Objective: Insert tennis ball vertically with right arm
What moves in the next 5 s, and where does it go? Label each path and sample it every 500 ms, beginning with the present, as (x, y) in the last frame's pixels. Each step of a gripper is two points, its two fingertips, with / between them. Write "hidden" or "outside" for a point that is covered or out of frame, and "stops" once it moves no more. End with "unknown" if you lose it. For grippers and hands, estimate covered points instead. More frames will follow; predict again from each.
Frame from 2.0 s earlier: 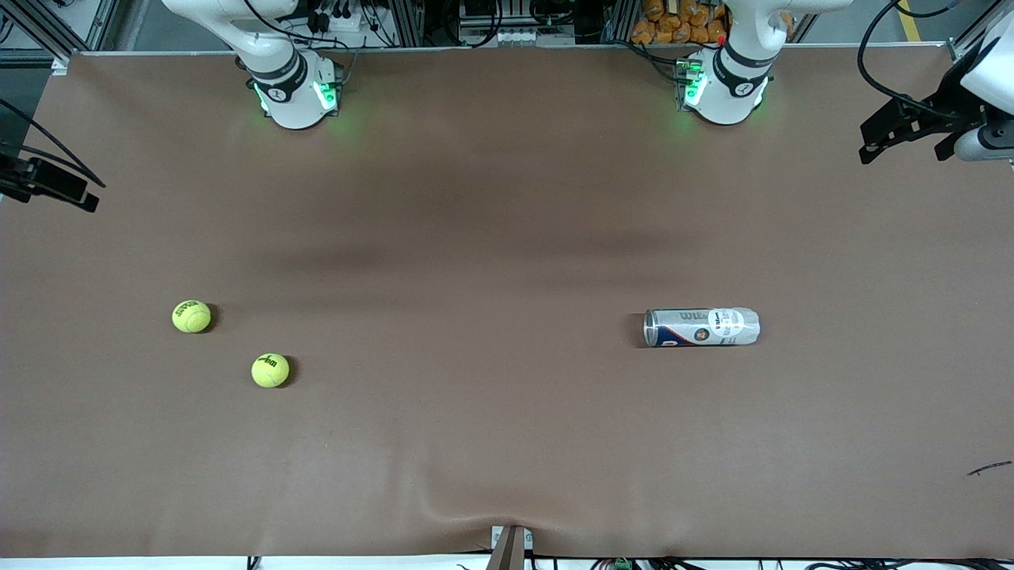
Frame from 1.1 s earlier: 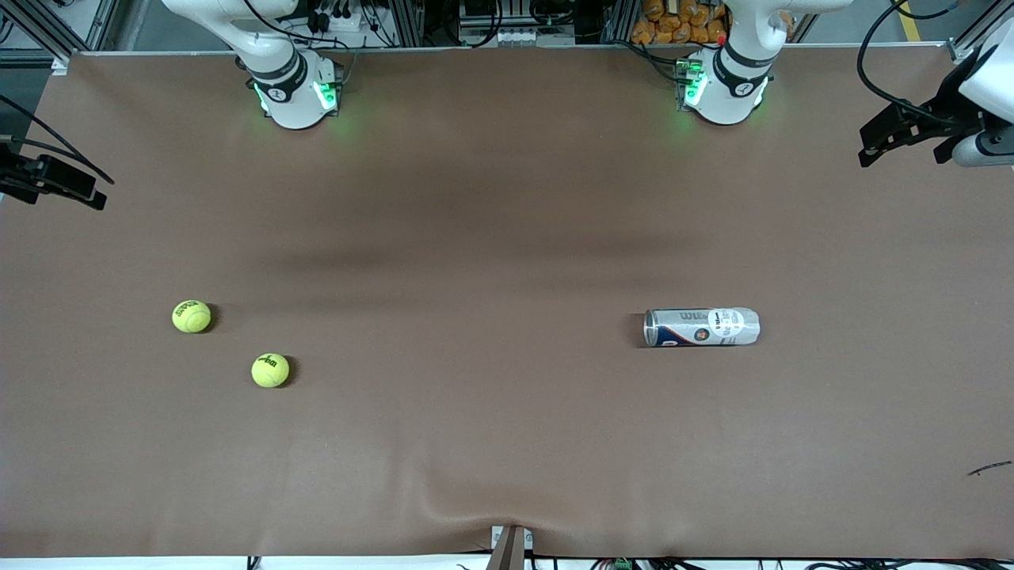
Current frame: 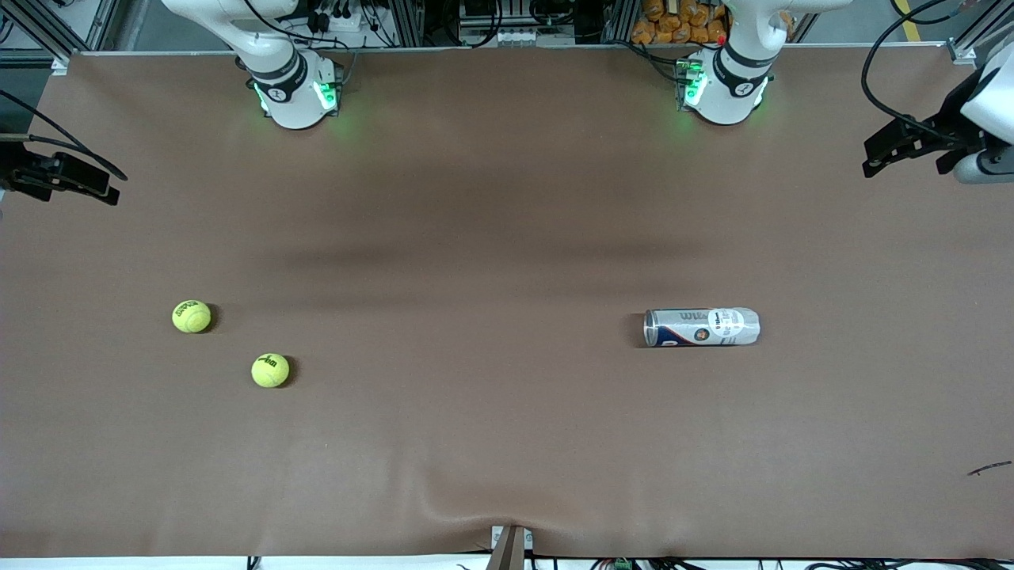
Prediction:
robot's left gripper: (867, 173)/(935, 170) (846, 206)/(911, 210) (826, 226)/(889, 232) (758, 245)/(815, 260) (744, 263)/(790, 289) (722, 272)/(753, 310) (733, 283)/(752, 324) (729, 296)/(742, 337) (726, 302)/(733, 343) (723, 304)/(728, 344) (719, 306)/(724, 347)
robot's right gripper: (52, 195)/(114, 198) (73, 196)/(135, 197) (81, 199)/(144, 198) (78, 199)/(141, 199) (78, 200)/(141, 200) (79, 200)/(143, 200) (80, 201)/(144, 200) (77, 201)/(140, 201) (77, 203)/(141, 202) (77, 208)/(139, 208) (81, 213)/(143, 213)

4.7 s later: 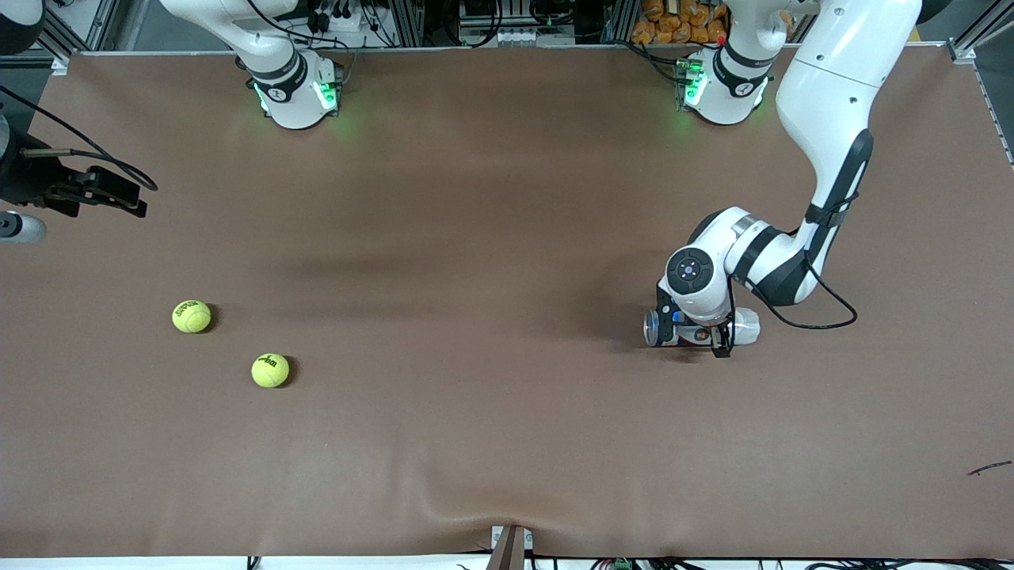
white and blue tennis ball can: (702, 328) (702, 328) (702, 328) (701, 328) (685, 333) (621, 342) (534, 347) (482, 341) (475, 337) (467, 332) (463, 330)
robot's left gripper: (721, 305)/(726, 345) (719, 307)/(724, 347) (718, 307)/(724, 348) (719, 314)/(725, 347) (716, 321)/(721, 351) (637, 330)/(645, 361) (546, 347)/(560, 378) (476, 341)/(494, 370) (455, 340)/(474, 367) (449, 331)/(468, 357) (452, 332)/(471, 358)
robot's right gripper: (80, 211)/(142, 211) (81, 213)/(143, 213) (80, 213)/(142, 213) (79, 213)/(141, 214) (80, 213)/(142, 213) (95, 229)/(155, 229) (129, 287)/(185, 287) (230, 363)/(274, 366) (243, 370)/(285, 374) (254, 363)/(292, 367) (254, 380)/(283, 382)

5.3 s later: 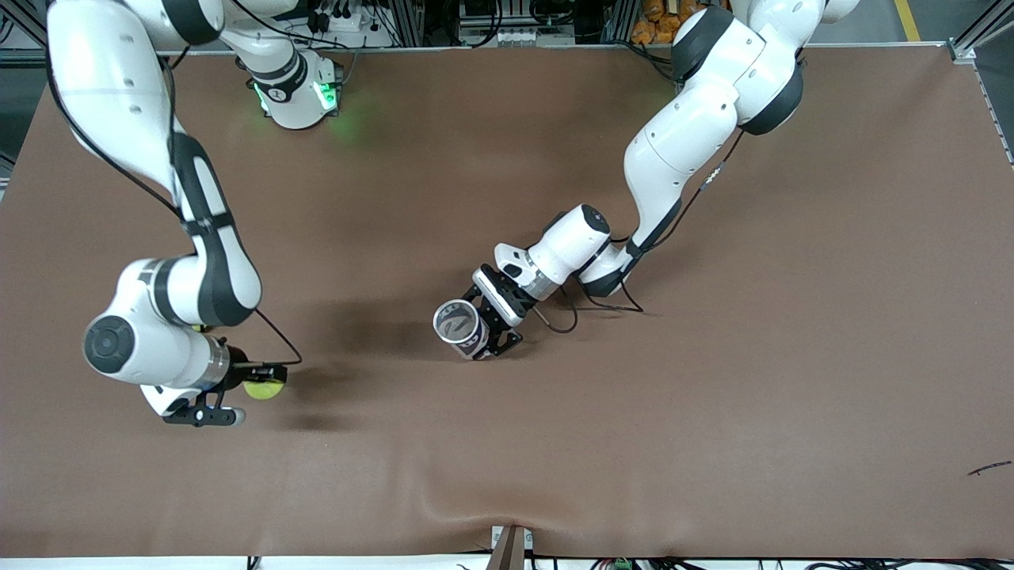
yellow tennis ball: (263, 382) (312, 354) (391, 332) (431, 325) (461, 320) (462, 327) stops
yellow tennis ball: hidden hidden (192, 317) (192, 317) (192, 317) (192, 317) (192, 317) (192, 317) (192, 317) (192, 318) (207, 333)
robot's right gripper: (251, 377)/(281, 377) (302, 349)/(331, 354) (384, 323)/(413, 335) (430, 314)/(457, 330) (448, 306)/(482, 326) (406, 323)/(444, 348) (256, 341)/(299, 354) (157, 326)/(202, 332) (151, 315)/(192, 318) (173, 313)/(203, 316) (171, 335)/(199, 335)

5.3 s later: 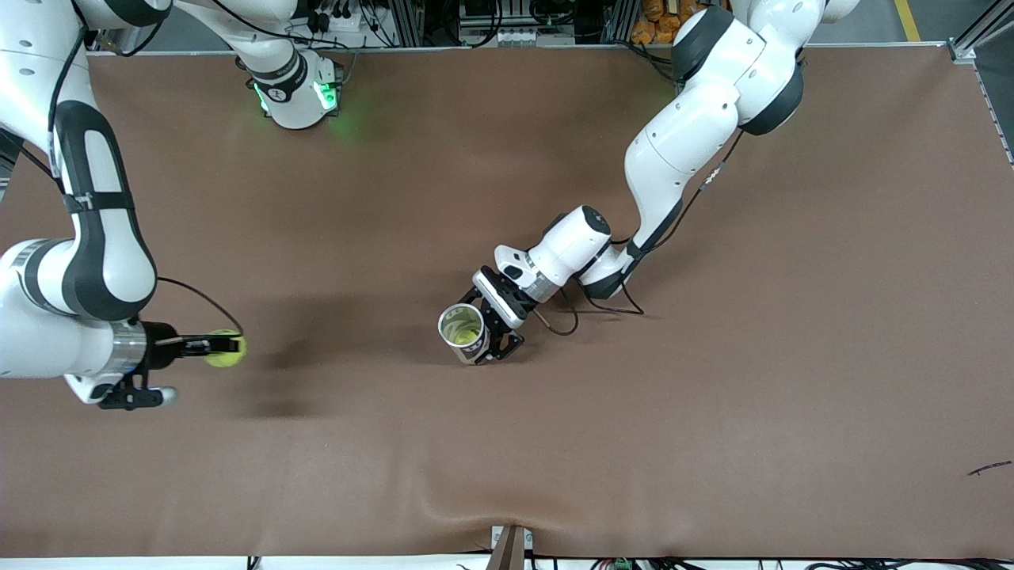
yellow tennis ball: (225, 348) (324, 347) (397, 335) (468, 322) (465, 329) stops
robot's left gripper: (453, 332)/(475, 362) (453, 333)/(476, 363) (453, 334)/(476, 364) (453, 334)/(476, 364) (454, 334)/(476, 364) (454, 334)/(476, 364) (454, 334)/(477, 364) (454, 334)/(477, 364) (454, 334)/(477, 364) (455, 332)/(481, 366) (471, 326)/(496, 359)
robot's right gripper: (206, 348)/(233, 346) (309, 344)/(336, 348) (402, 331)/(429, 344) (455, 315)/(482, 329) (435, 317)/(469, 336) (396, 319)/(437, 339) (253, 313)/(302, 319) (90, 244)/(149, 243) (49, 208)/(110, 207) (42, 203)/(106, 202) (34, 207)/(100, 204)

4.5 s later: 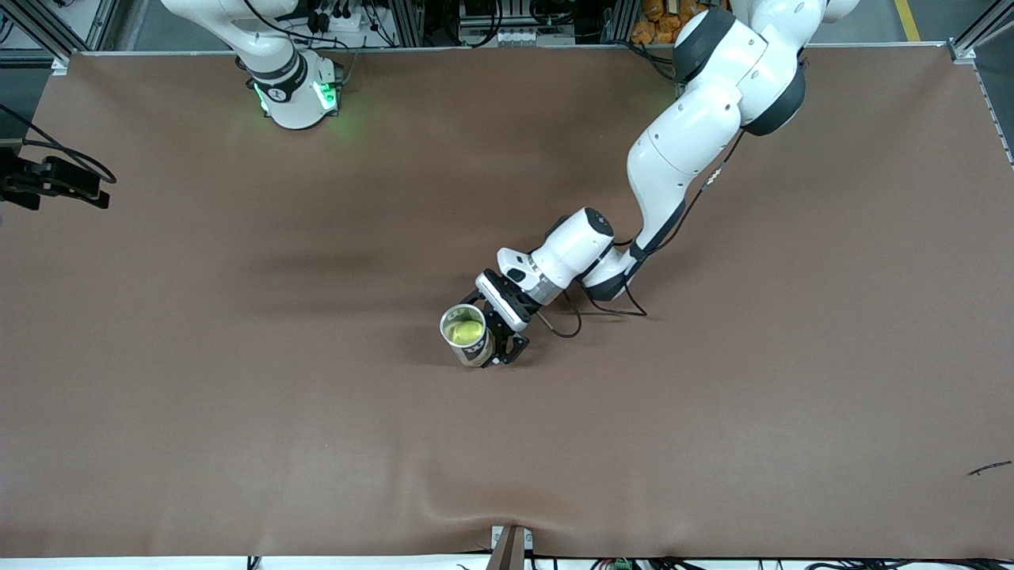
robot's left gripper: (455, 332)/(481, 366) (472, 325)/(498, 358) (500, 311)/(525, 343) (538, 330)/(568, 359) (580, 357)/(615, 384) (596, 390)/(636, 414) (602, 396)/(646, 420) (627, 380)/(676, 402) (698, 360)/(754, 376) (778, 316)/(837, 325) (820, 277)/(883, 282)

